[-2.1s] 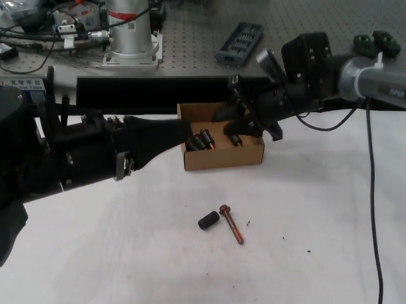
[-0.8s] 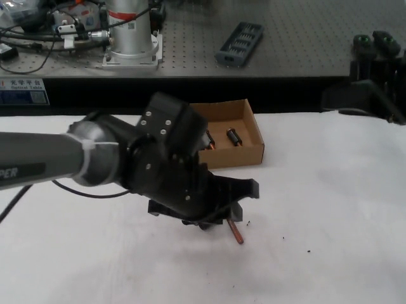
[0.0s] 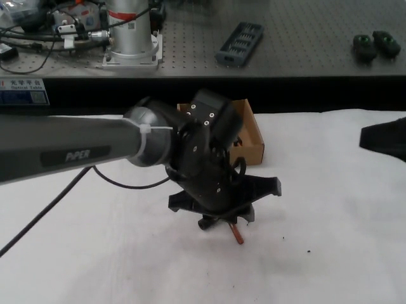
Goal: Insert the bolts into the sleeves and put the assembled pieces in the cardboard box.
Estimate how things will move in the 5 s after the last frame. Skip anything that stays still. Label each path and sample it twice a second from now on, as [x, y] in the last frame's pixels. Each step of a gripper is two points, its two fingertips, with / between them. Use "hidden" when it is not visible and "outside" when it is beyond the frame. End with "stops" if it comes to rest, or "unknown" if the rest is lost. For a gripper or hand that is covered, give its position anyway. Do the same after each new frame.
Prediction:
robot's left gripper: [241, 218]/[254, 215] [210, 203]/[227, 210] [206, 199]/[220, 210] [205, 205]/[218, 217] [206, 210]/[218, 223] [205, 217]/[216, 230] [210, 212]/[220, 225] [209, 214]/[219, 227] [208, 217]/[218, 228] [207, 221]/[214, 229] [204, 226]/[211, 234]
robot's right gripper: [375, 132]/[382, 135] [372, 145]/[378, 147] [361, 187]/[367, 188] [359, 179]/[365, 181] [358, 177]/[363, 179] [356, 177]/[361, 179] [356, 177]/[361, 179] stops

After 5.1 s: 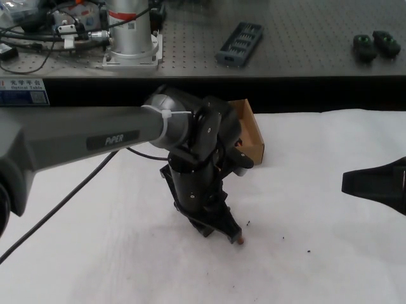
black sleeve: hidden hidden hidden [141, 136] [136, 186] [136, 183] [137, 183] [137, 183] [156, 194] [203, 221] [250, 248]
copper-coloured bolt: [231, 224] [231, 224] [231, 224] [231, 224] [231, 224] [229, 224] [231, 224] [234, 225] [239, 213] [249, 184] [259, 155]
robot's left gripper: [204, 226]/[211, 233] [206, 224]/[213, 230] [220, 164]/[229, 167] [139, 147]/[150, 146] [136, 196]/[145, 193] [137, 192]/[146, 190] [137, 192]/[146, 190] [137, 192]/[146, 190] [137, 190]/[146, 188] [142, 217]/[149, 213] [253, 253]/[260, 253]
robot's right gripper: [353, 179]/[358, 180] [353, 179]/[358, 180] [341, 192]/[346, 194] [279, 196]/[285, 197] [235, 205]/[251, 202] [232, 212]/[247, 207] [224, 220]/[238, 215] [222, 224]/[236, 219] [230, 220]/[233, 219] [258, 155]/[261, 155] [263, 124]/[264, 126]

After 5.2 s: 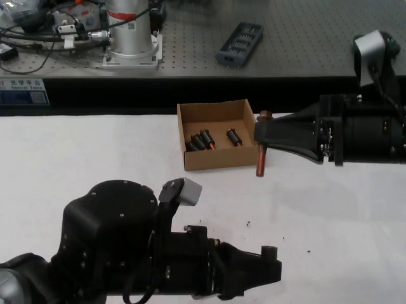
black sleeve: [269, 259] [264, 246] [265, 241] [270, 238] [268, 236] [267, 235] [266, 239] [263, 241] [263, 235] [263, 229] [259, 216]
copper-coloured bolt: [263, 143] [264, 182] [266, 190] [267, 191] [267, 191] [267, 192] [266, 197] [264, 204] [264, 207] [264, 210] [260, 202]
robot's left gripper: [267, 269]/[275, 272] [264, 259]/[271, 263] [264, 249]/[271, 254] [268, 249]/[275, 254] [267, 246]/[274, 251] [265, 245]/[272, 248] [266, 246]/[273, 248] [260, 232]/[266, 233] [261, 233]/[267, 234] [261, 234]/[267, 236] [259, 229]/[265, 232]
robot's right gripper: [261, 132]/[262, 134] [263, 174]/[264, 176] [263, 178]/[264, 180] [263, 180]/[265, 182] [264, 179]/[266, 181] [264, 179]/[266, 181] [263, 185]/[264, 186] [263, 199]/[264, 199] [264, 201]/[264, 201] [263, 201]/[264, 201] [261, 191]/[270, 195]

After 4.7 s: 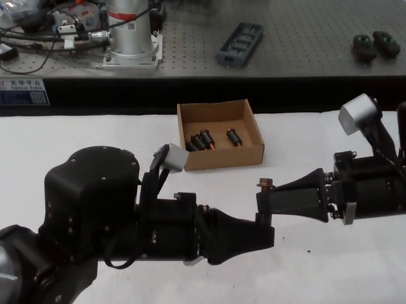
black sleeve: [263, 226] [256, 210] [252, 199] [249, 187] [239, 175] [240, 171] [252, 193] [261, 215] [261, 229] [247, 199] [236, 168]
copper-coloured bolt: [264, 211] [258, 196] [255, 175] [251, 154] [239, 143] [240, 138] [256, 160] [268, 180] [267, 200] [249, 194] [235, 177]
robot's left gripper: [261, 234]/[267, 236] [256, 222]/[262, 226] [251, 213]/[258, 217] [247, 194]/[254, 198] [238, 181]/[247, 185] [239, 177]/[247, 181] [249, 199]/[256, 204] [265, 223]/[271, 229] [260, 240]/[266, 246] [248, 211]/[256, 215] [239, 185]/[247, 187]
robot's right gripper: [263, 200]/[265, 201] [260, 174]/[269, 181] [259, 162]/[265, 169] [259, 173]/[265, 180] [261, 191]/[265, 197] [273, 190]/[276, 194] [282, 163]/[283, 164] [284, 163]/[285, 164] [280, 167]/[281, 168] [282, 176]/[283, 177] [274, 214]/[275, 214]

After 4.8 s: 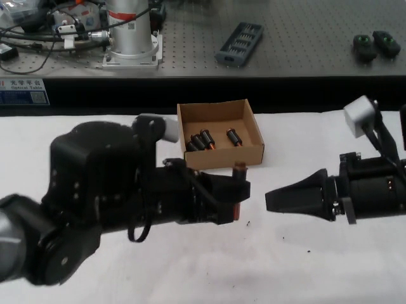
black sleeve: [239, 181] [231, 148] [225, 121] [217, 115] [209, 117] [218, 134] [233, 147] stops
copper-coloured bolt: [238, 191] [230, 157] [224, 128] [217, 122] [208, 124] [216, 140] [228, 149] stops
bolt with black sleeve: [235, 138] [235, 138] [235, 138] [235, 138] [235, 138] [239, 138] [245, 137] stops
robot's left gripper: [238, 187]/[246, 190] [218, 151]/[226, 152] [226, 123]/[234, 124] [222, 122]/[229, 123] [209, 126]/[216, 126] [210, 132]/[219, 133] [213, 92]/[226, 91] [176, 74]/[182, 75] [108, 112]/[109, 112] [121, 208]/[122, 208] [84, 221]/[84, 221]
robot's right gripper: [272, 201]/[272, 201] [286, 233]/[287, 233] [286, 254]/[287, 254] [267, 281]/[268, 280] [269, 281]/[270, 280] [269, 281]/[270, 280] [266, 271]/[267, 270] [320, 111]/[321, 110] [321, 159]/[322, 159] [332, 186]/[333, 185] [331, 193]/[333, 192]

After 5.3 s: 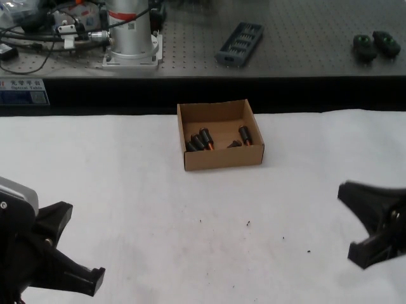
robot's left gripper: [64, 211]/[64, 211] [64, 211]/[64, 211] [58, 209]/[59, 209] outside outside stops
robot's right gripper: [348, 191]/[350, 190] [358, 158]/[360, 157] [358, 158]/[360, 157] [390, 136]/[393, 134] stops

